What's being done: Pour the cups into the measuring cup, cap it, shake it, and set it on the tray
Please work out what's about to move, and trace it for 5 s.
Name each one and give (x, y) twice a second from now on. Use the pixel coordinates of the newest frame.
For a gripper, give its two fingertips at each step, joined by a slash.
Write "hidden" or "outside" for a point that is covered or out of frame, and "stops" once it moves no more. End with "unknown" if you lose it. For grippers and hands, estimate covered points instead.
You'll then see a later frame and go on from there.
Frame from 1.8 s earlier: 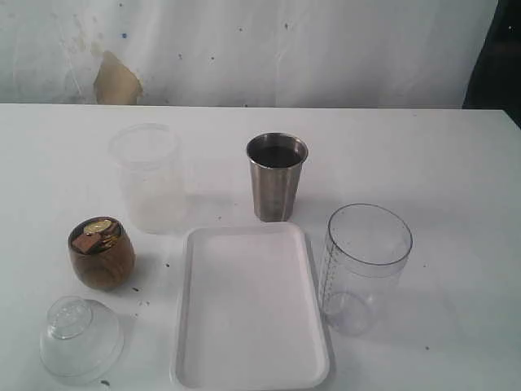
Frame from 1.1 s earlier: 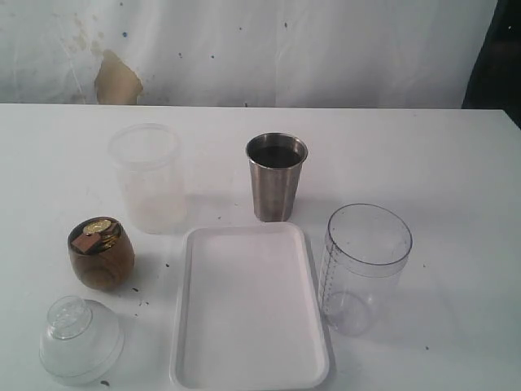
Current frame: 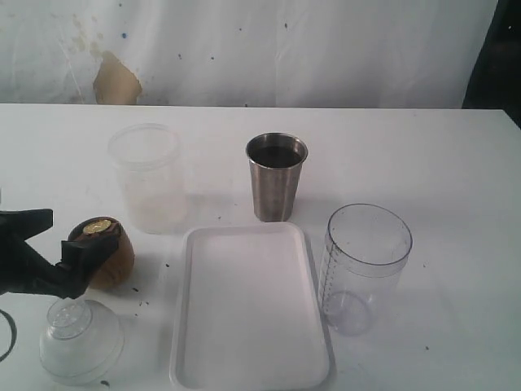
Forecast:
wooden cup: (102, 253) (102, 253) (102, 253) (100, 251) (97, 247) (104, 188) (200, 149) (269, 155) (318, 166) (325, 162) (323, 157)
gold coins and brown blocks: (97, 237) (97, 237) (97, 237) (95, 235) (92, 231) (92, 170) (197, 130) hidden hidden hidden hidden
robot's left gripper: (57, 215)/(118, 239) (73, 227)/(130, 248) (80, 233)/(135, 256) (88, 233)/(129, 249) (88, 232)/(129, 248) (95, 162)/(135, 180) (191, 129)/(240, 165) (288, 125)/(323, 186) (321, 140)/(333, 210) (335, 120)/(335, 193) (337, 119)/(326, 190)

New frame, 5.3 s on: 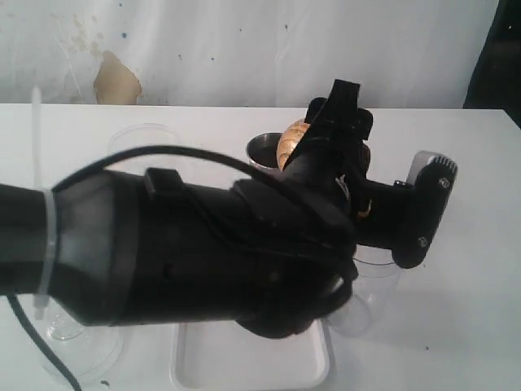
wooden cup: (322, 155) (325, 155) (333, 155) (338, 156) (334, 162) (340, 153) (331, 130) (308, 105) (230, 110) (152, 159) (119, 197)
robot's left gripper: (342, 124)/(322, 192) (354, 139)/(322, 198) (365, 127)/(328, 186) (379, 134)/(334, 189) (365, 144)/(315, 191) (373, 146)/(318, 191) (394, 127)/(332, 171) (292, 47)/(324, 125) (191, 58)/(247, 109) (111, 118)/(153, 154) (127, 180)/(144, 219)

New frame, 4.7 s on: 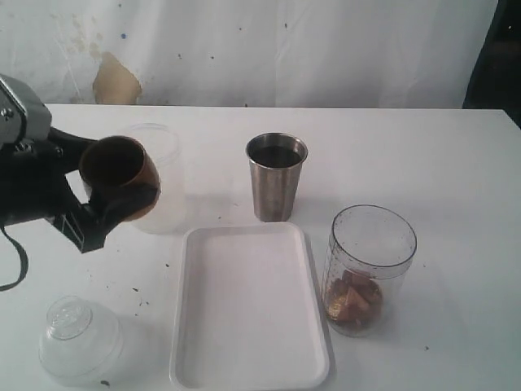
wooden cup: (121, 179) (119, 209) (117, 239) (118, 247) (121, 249) stops
robot's left gripper: (122, 156)/(156, 196) (118, 190)/(132, 225) (126, 218)/(137, 253) (128, 225)/(141, 257) (128, 218)/(143, 252) (124, 188)/(140, 219) (120, 157)/(120, 158) (261, 174)/(262, 174) (247, 177)/(295, 205) (257, 169)/(308, 196) (255, 163)/(306, 188)

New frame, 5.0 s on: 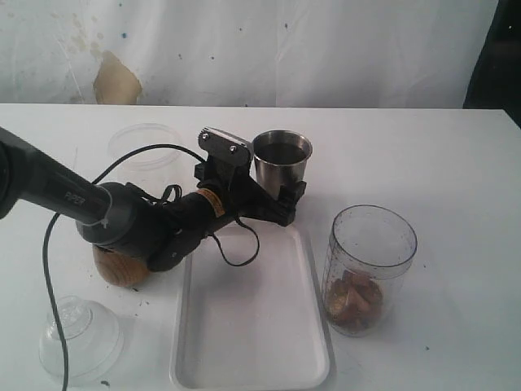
steel cup: (281, 173) (281, 173) (275, 165) (268, 154) (272, 157) (290, 181) (296, 175) (303, 177) (306, 175) stops
robot's left gripper: (255, 163)/(306, 188) (264, 159)/(311, 181) (267, 161)/(306, 180) (257, 130)/(300, 149) (244, 142)/(282, 178) (274, 169)/(306, 218) (288, 163)/(315, 220) (293, 148)/(317, 208) (299, 150)/(316, 214) stops

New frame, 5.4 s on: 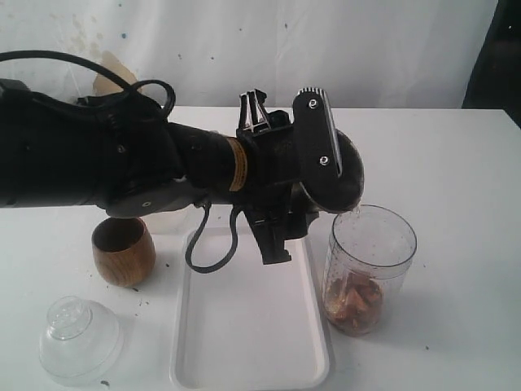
steel cup: (309, 175) (316, 173) (322, 169) (329, 157) (335, 149) (337, 150) (339, 146) (325, 119) (287, 88) (268, 127) (274, 144)
robot's left gripper: (303, 149)/(313, 214) (316, 141)/(321, 208) (323, 131)/(325, 199) (333, 110)/(333, 180) (335, 109)/(332, 179) (340, 108)/(335, 178) (336, 108)/(339, 179) (305, 97)/(342, 149) (294, 88)/(333, 118) (261, 118)/(303, 133) (270, 130)/(314, 144)

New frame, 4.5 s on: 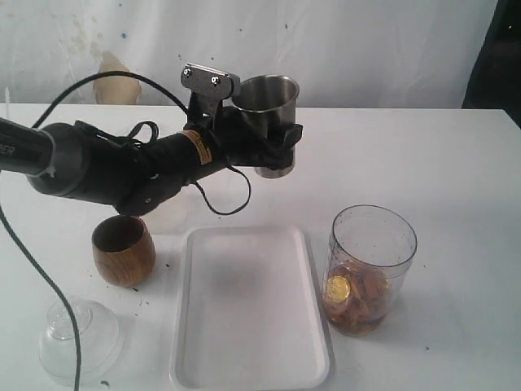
steel cup: (268, 125) (273, 143) (279, 160) (279, 168) stops
robot's left gripper: (261, 116)/(303, 131) (271, 128)/(314, 144) (267, 150)/(309, 163) (266, 160)/(308, 173) (262, 165)/(312, 181) (258, 176)/(310, 193) (240, 184)/(281, 196) (174, 252)/(174, 252) (38, 268)/(65, 291) (33, 281)/(84, 308) (42, 304)/(92, 330)

